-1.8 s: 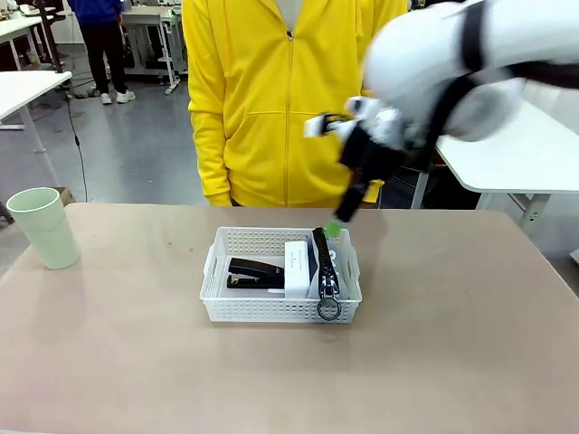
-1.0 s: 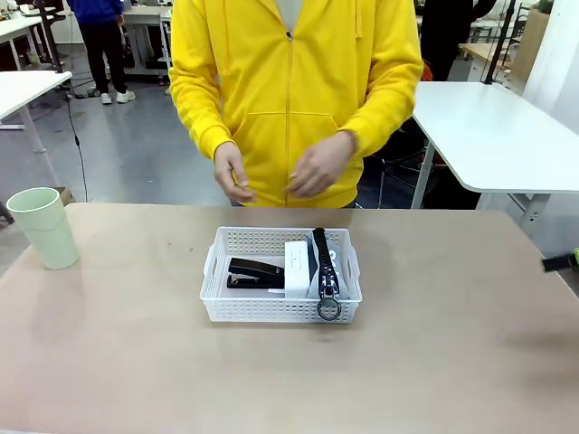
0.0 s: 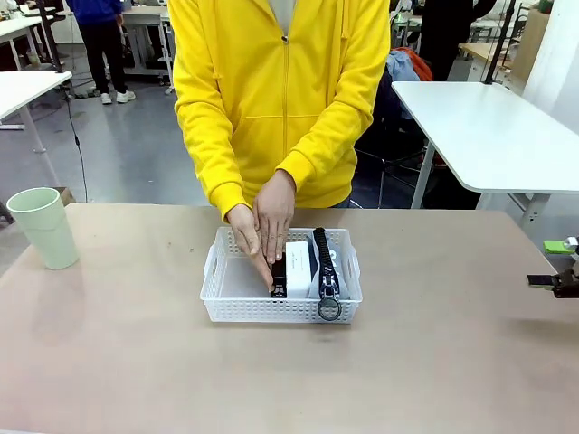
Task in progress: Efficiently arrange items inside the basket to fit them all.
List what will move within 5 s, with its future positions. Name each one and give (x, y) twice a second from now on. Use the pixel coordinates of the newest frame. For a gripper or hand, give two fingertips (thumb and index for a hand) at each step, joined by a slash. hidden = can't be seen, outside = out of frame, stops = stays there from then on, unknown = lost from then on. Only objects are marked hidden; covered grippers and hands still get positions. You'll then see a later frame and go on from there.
hand on the right: (257, 228)/(265, 256) (291, 223)/(298, 245) (324, 219)/(330, 234) (327, 216)/(333, 230) (325, 214)/(331, 228) (328, 216)/(334, 229) (335, 220)/(340, 234) (344, 224)/(349, 238) (350, 227)/(354, 241) stops
robot's left gripper: outside outside outside outside outside outside outside outside outside outside (16, 283)/(0, 260)

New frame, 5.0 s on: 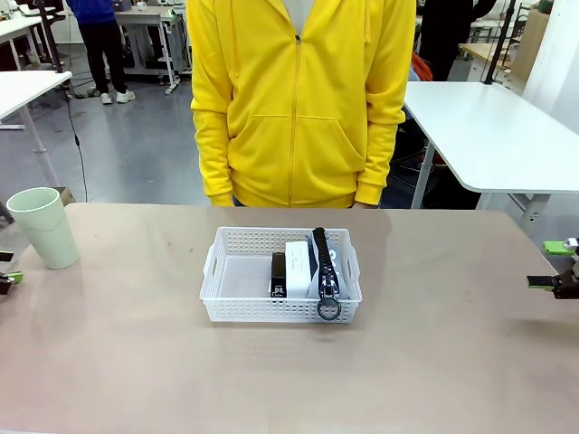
light green cup: (45, 228) (46, 228) (46, 228) (46, 228) (47, 228) (48, 228) (50, 227) (47, 222) (18, 204) (4, 211) (3, 213)
robot's left gripper: (16, 283)/(0, 260) (27, 275)/(10, 252) (39, 270)/(24, 247) (49, 269)/(36, 246) (55, 262)/(43, 239) (53, 244)/(41, 223) (50, 221)/(47, 216) (48, 220)/(44, 210) (13, 202)/(15, 185) outside outside

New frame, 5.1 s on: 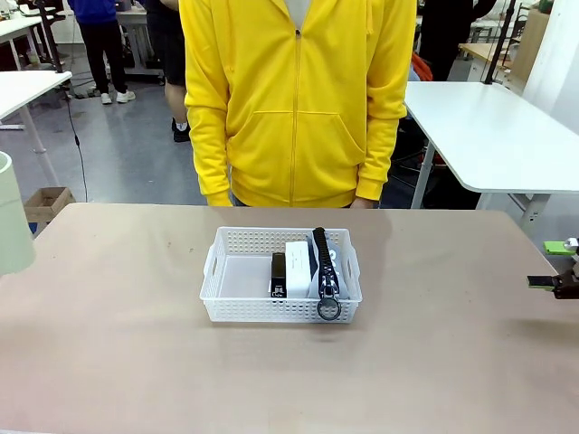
light green cup: (3, 213) (97, 222) (198, 245) (209, 238) (233, 220) (245, 231) (251, 231) (248, 238) (244, 252) (243, 260) (243, 264)
robot's left gripper: outside (82, 237)/(109, 196) (195, 258)/(218, 225) (194, 260)/(217, 226) (245, 203)/(233, 195) (260, 201)/(227, 206) (266, 210)/(232, 219) (268, 221)/(234, 228) (265, 234)/(231, 241) (262, 246)/(227, 252) (263, 251)/(229, 258)

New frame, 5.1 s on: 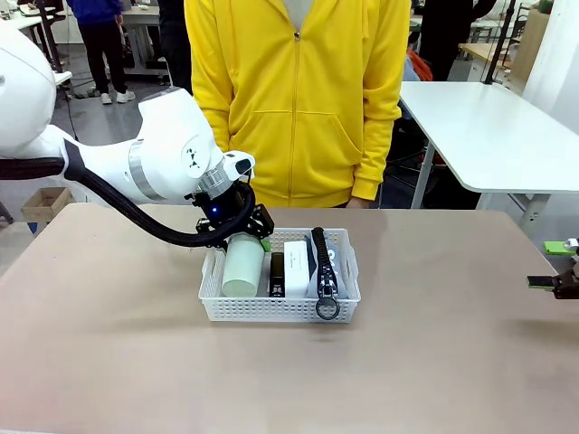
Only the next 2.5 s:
robot's left gripper: (264, 251)/(229, 258) (266, 249)/(229, 256) (266, 247)/(229, 254) (265, 215)/(229, 223) (188, 152)/(175, 180) (72, 177)/(91, 207)

